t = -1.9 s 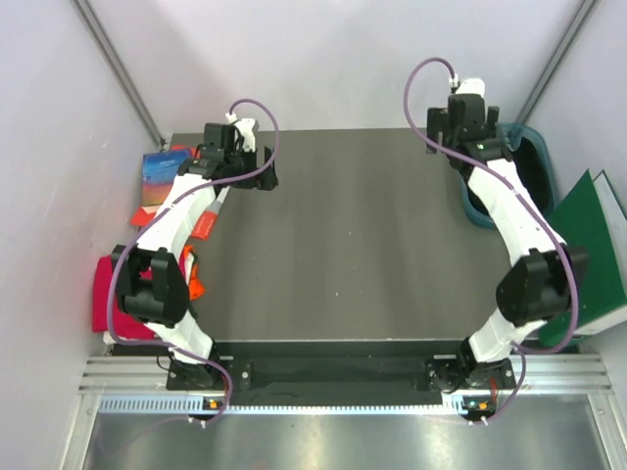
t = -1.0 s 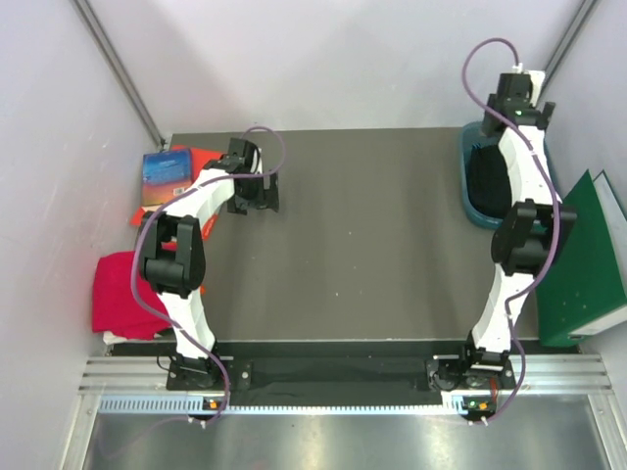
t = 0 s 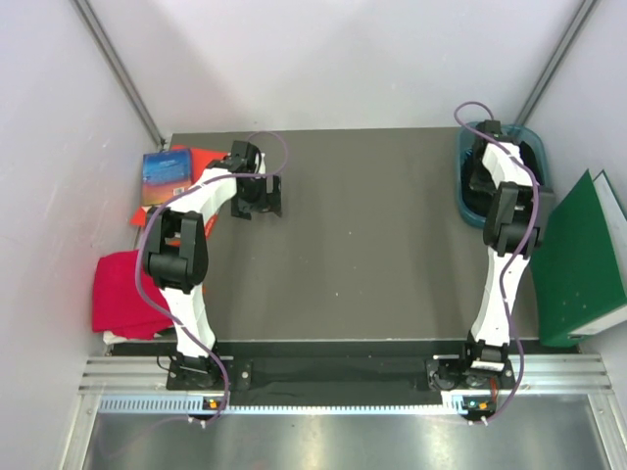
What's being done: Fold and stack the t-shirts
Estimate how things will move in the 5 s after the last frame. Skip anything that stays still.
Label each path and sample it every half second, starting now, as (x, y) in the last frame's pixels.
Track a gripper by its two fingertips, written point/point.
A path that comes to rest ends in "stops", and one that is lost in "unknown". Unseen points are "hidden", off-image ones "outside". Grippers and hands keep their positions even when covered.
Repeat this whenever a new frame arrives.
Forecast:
black t-shirt: (504, 178) (503, 149) (342, 193) (345, 242) (341, 240) (315, 219) (258, 179) (288, 197) (313, 222) (313, 221) (316, 217)
robot's left gripper: (252, 218)/(281, 215) (252, 218)/(281, 215) (243, 208)/(274, 204) (264, 219)/(294, 216) (312, 229)/(312, 229) (302, 193)/(302, 193) (237, 131)/(237, 131) (357, 151)/(357, 151) (325, 220)/(356, 226) (252, 262)/(283, 253) (260, 276)/(276, 270)
robot's right gripper: (486, 200)/(487, 201) (505, 145)/(506, 145) (364, 177)/(365, 177) (357, 233)/(388, 222) (358, 228)/(391, 219) (380, 234)/(410, 238) (367, 231)/(395, 236) (381, 226)/(411, 231) (393, 213)/(424, 217) (349, 222)/(378, 216) (350, 223)/(379, 216)

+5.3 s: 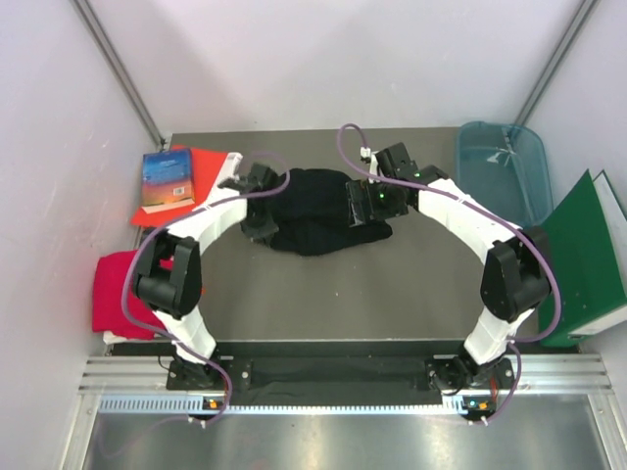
black t-shirt: (318, 211) (346, 195) (365, 191) (337, 208) (327, 236) (323, 245) (323, 245) (323, 245) (323, 245) (318, 241) (318, 248)
robot's left gripper: (265, 242)/(266, 242) (357, 125)/(357, 125) (371, 119)/(371, 119) (272, 242)/(272, 242) (238, 294)/(249, 290) (232, 268)/(269, 261) (245, 243)/(276, 238) (267, 224)/(284, 221) (276, 219)/(276, 219) (273, 191)/(273, 191) (287, 271)/(287, 271)
robot's right gripper: (352, 223)/(382, 216) (403, 199)/(436, 202) (451, 200)/(485, 210) (408, 222)/(440, 227) (368, 214)/(399, 214) (348, 181)/(377, 181) (343, 187)/(371, 187) (337, 199)/(363, 199) (338, 204)/(363, 204) (339, 206)/(364, 206) (343, 205)/(369, 205)

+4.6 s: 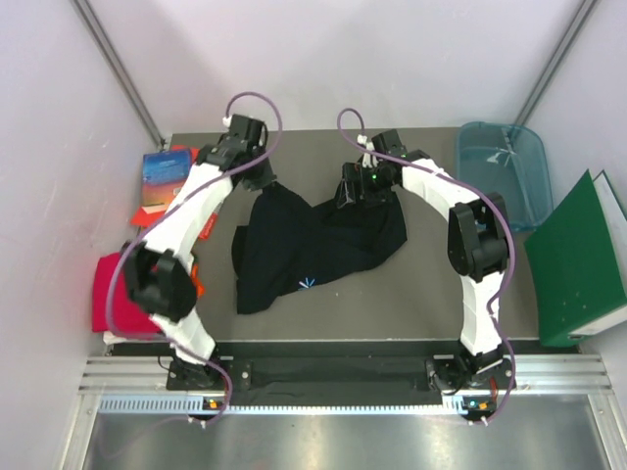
black t-shirt: (315, 239) (318, 252) (320, 261) (320, 261) (320, 261) (320, 261) (319, 260) (316, 256) (315, 252) (315, 254) (315, 260)
robot's left gripper: (271, 185)/(271, 185) (289, 302)/(289, 302) (261, 281)/(296, 277) (252, 271)/(275, 260) (267, 282)/(285, 270) (256, 275)/(273, 265) (271, 249)/(271, 249) (259, 195)/(259, 195) (248, 198)/(248, 198) (254, 204)/(254, 204) (237, 167)/(237, 167)
robot's right gripper: (339, 206)/(365, 206) (345, 203)/(371, 203) (347, 199)/(373, 200) (350, 198)/(376, 199) (355, 196)/(381, 197) (355, 199)/(381, 200) (356, 201)/(382, 203) (374, 171)/(399, 179) (360, 159)/(380, 169) (363, 163)/(363, 163) (386, 128)/(386, 128)

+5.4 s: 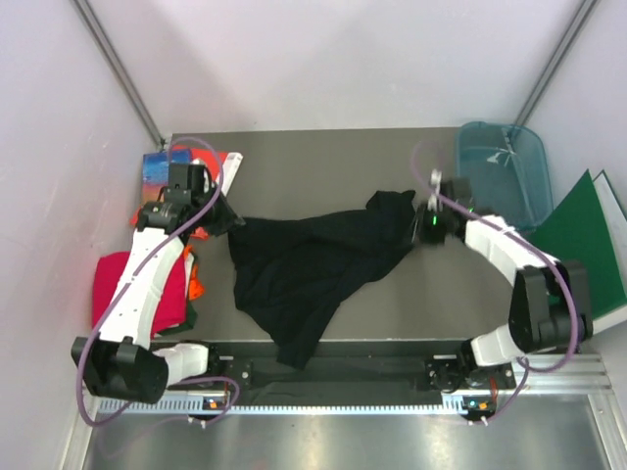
robot's left gripper: (242, 221)/(242, 221) (246, 246)/(246, 246) (248, 247)/(248, 247) (250, 246)/(250, 246) (250, 247)/(250, 247) (250, 247)/(250, 247) (250, 248)/(250, 248) (249, 246)/(249, 246) (250, 241)/(250, 241) (250, 241)/(250, 241) (245, 219)/(245, 219)
robot's right gripper: (405, 239)/(410, 240) (399, 248)/(424, 256) (363, 247)/(388, 243) (382, 259)/(389, 256) (380, 258)/(392, 254) (375, 259)/(382, 256) (381, 261)/(384, 259) (389, 252)/(389, 252) (390, 253)/(395, 251) (396, 257)/(397, 256) (414, 238)/(414, 238)

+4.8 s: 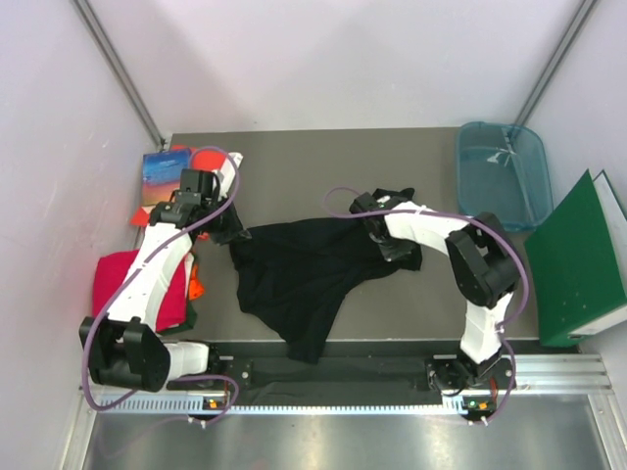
black t-shirt: (318, 264) (308, 249) (286, 222) (304, 225) (312, 245) (318, 250) (318, 233) (317, 241) (316, 244) (316, 252) (316, 255)
robot's left gripper: (249, 236)/(249, 236) (234, 171)/(234, 171) (190, 102)/(190, 102) (105, 109)/(105, 109) (165, 71)/(165, 71) (230, 125)/(230, 125) (233, 118)/(233, 118) (233, 148)/(233, 148) (226, 176)/(226, 176) (229, 208)/(229, 208) (228, 250)/(229, 250)
robot's right gripper: (407, 255)/(407, 255) (414, 182)/(414, 182) (472, 147)/(472, 147) (576, 153)/(576, 153) (487, 176)/(487, 176) (435, 156)/(435, 156) (437, 137)/(437, 137) (435, 165)/(435, 165) (432, 187)/(432, 187) (428, 218)/(430, 218) (415, 218)/(447, 220)

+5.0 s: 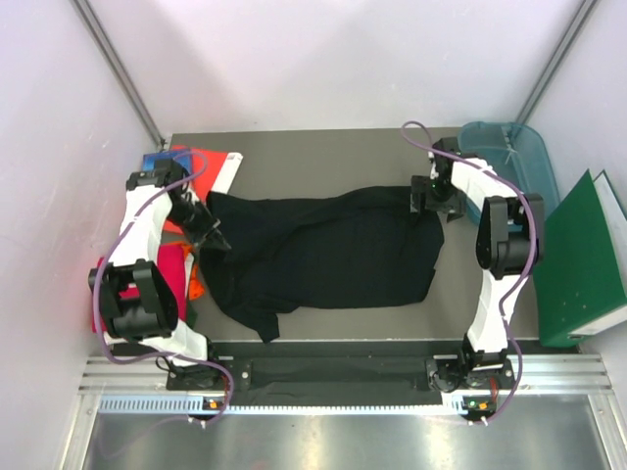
black t-shirt: (316, 255) (316, 255) (316, 255) (315, 255) (320, 241) (326, 215) stops
robot's left gripper: (229, 247)/(229, 247) (195, 235)/(224, 212) (206, 236)/(232, 220) (225, 198)/(225, 198) (234, 175)/(234, 175) (230, 151)/(246, 132) (229, 161)/(251, 144) (253, 260)/(281, 253) (251, 276)/(278, 270) (272, 270)/(272, 270) (270, 257)/(270, 257)
robot's right gripper: (415, 219)/(446, 221) (407, 207)/(438, 207) (404, 199)/(435, 200) (413, 196)/(414, 196) (428, 188)/(428, 188) (423, 150)/(447, 153) (429, 160)/(462, 166) (424, 248)/(453, 258) (439, 253)/(465, 269) (437, 250)/(460, 266) (437, 245)/(448, 254)

